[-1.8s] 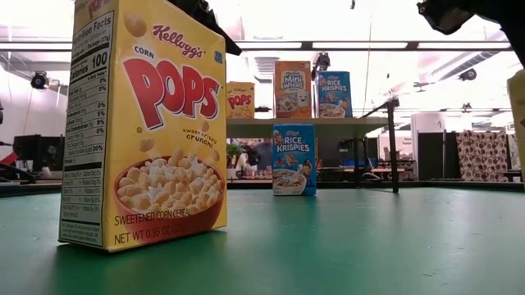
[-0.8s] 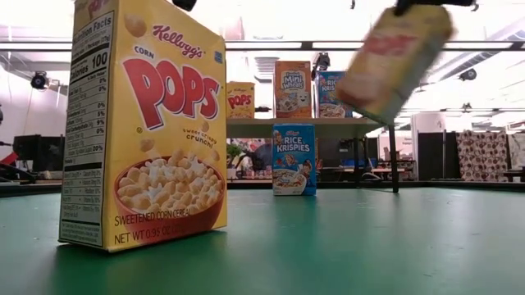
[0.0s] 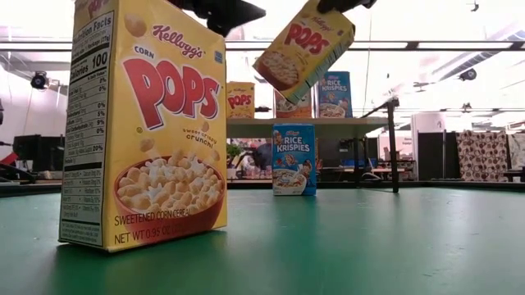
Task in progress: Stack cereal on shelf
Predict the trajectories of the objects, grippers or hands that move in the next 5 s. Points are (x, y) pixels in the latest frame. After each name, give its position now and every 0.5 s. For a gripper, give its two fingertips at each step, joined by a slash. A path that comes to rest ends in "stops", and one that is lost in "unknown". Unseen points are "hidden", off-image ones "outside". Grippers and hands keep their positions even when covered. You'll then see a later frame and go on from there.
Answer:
yellow Corn Pops box: (304, 49) (304, 49) (316, 54) (326, 58) (330, 60) (330, 60) (328, 56) (316, 46) (259, 30) (230, 76) (239, 90)
robot's left gripper: (265, 3)/outside (289, 30)/(285, 13) (295, 24)/(288, 6) (306, 36)/(301, 19) (310, 40)/(305, 24) (314, 41)/(310, 28) (314, 40)/(311, 30) (307, 25)/(303, 13) (245, 12)/(244, 4) (217, 71)/(223, 66) (226, 79)/(234, 74)
robot's right gripper: (321, 13)/(321, 21) (321, 14)/(321, 21) (322, 14)/(322, 21) (323, 14)/(322, 22) (326, 16)/(325, 23) (326, 16)/(325, 23) (325, 14)/(324, 23) outside outside outside outside

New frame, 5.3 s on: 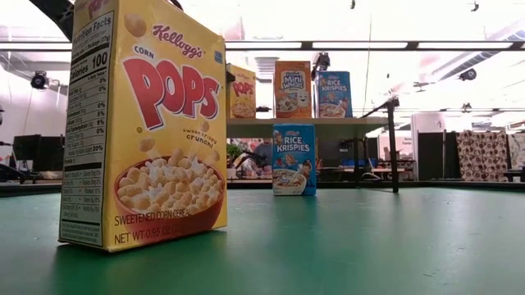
robot's left gripper: (224, 80)/(233, 74) (216, 54)/(223, 47) (225, 46)/(226, 45) (237, 74)/(237, 74) (231, 75)/(231, 75) (229, 78)/(229, 78) (231, 93)/(231, 93) (233, 98)/(233, 98) (230, 80)/(230, 80) (212, 74)/(212, 74) (222, 82)/(222, 82)
robot's right gripper: outside outside/(324, 5) outside/(328, 2) (331, 6)/(331, 6) (335, 18)/(335, 18) (337, 24)/(337, 24) stops

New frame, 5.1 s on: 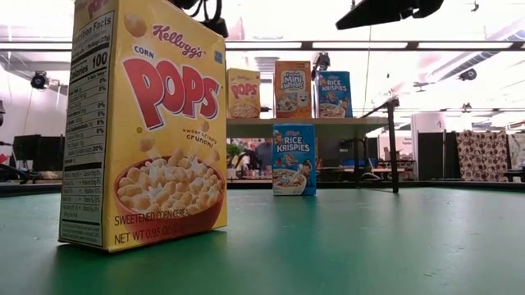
robot's left gripper: (219, 82)/(219, 82) (244, 76)/(244, 76) (232, 84)/(232, 84) (243, 76)/(243, 76) (239, 82)/(239, 82) (242, 89)/(242, 89) (249, 85)/(249, 85) (250, 83)/(250, 83) (254, 79)/(254, 79) (252, 79)/(252, 79) (254, 74)/(254, 74)

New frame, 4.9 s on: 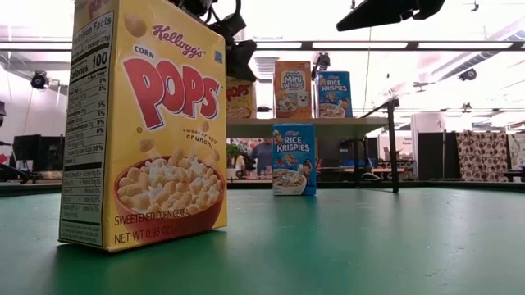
robot's left gripper: (254, 74)/(254, 74) (254, 75)/(254, 75) (256, 74)/(256, 74) (253, 83)/(253, 83) (257, 37)/(257, 37) (249, 64)/(249, 64) (245, 70)/(245, 70) (245, 58)/(245, 58) (202, 71)/(202, 71) (216, 81)/(216, 81) (216, 83)/(216, 83)

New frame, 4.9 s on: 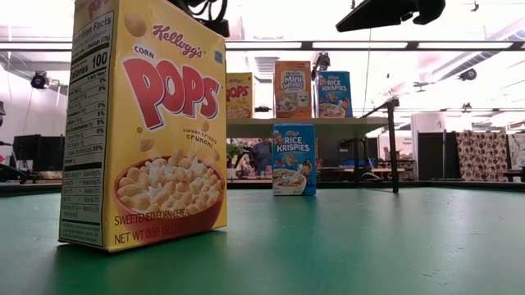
blue Rice Krispies box: (294, 160) (294, 160) (294, 160) (294, 160) (294, 160) (294, 160) (294, 160) (294, 160) (292, 160) (291, 155) (298, 131)
robot's left gripper: (217, 82)/(217, 82) (221, 79)/(221, 79) (213, 63)/(213, 63) (207, 41)/(207, 41) (201, 51)/(201, 51) (204, 50)/(204, 50) (205, 48)/(205, 48) (205, 48)/(205, 48) (206, 50)/(206, 50) stops
robot's right gripper: (338, 29)/(338, 29) (338, 29)/(338, 29) (339, 30)/(338, 31) (333, 58)/(334, 59) (305, 79)/(307, 80) (300, 119)/(309, 115) (299, 128)/(308, 121) (298, 141)/(306, 134) (293, 142)/(298, 138) (294, 141)/(297, 138) (293, 115)/(295, 117)

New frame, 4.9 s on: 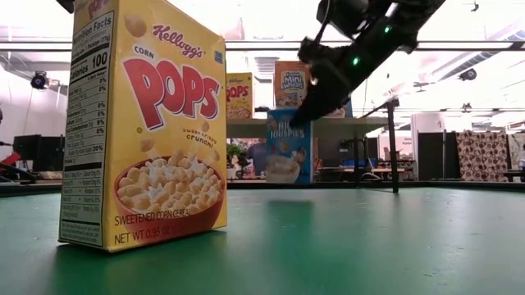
blue Rice Krispies box: (290, 146) (331, 70) (345, 66) (340, 81) (338, 88) stops
robot's left gripper: (206, 52)/(206, 52) (208, 49)/(208, 49) (209, 46)/(209, 46) (210, 46)/(210, 46) (210, 44)/(210, 44) stops
robot's right gripper: (292, 128)/(295, 127) (333, 50)/(330, 58) (348, 46)/(344, 51) (344, 69)/(340, 73) (342, 73)/(339, 77) (342, 73)/(339, 77) (340, 71)/(338, 77) (337, 47)/(336, 55) (337, 19)/(334, 28) (355, 99)/(355, 99) (357, 101)/(357, 101)

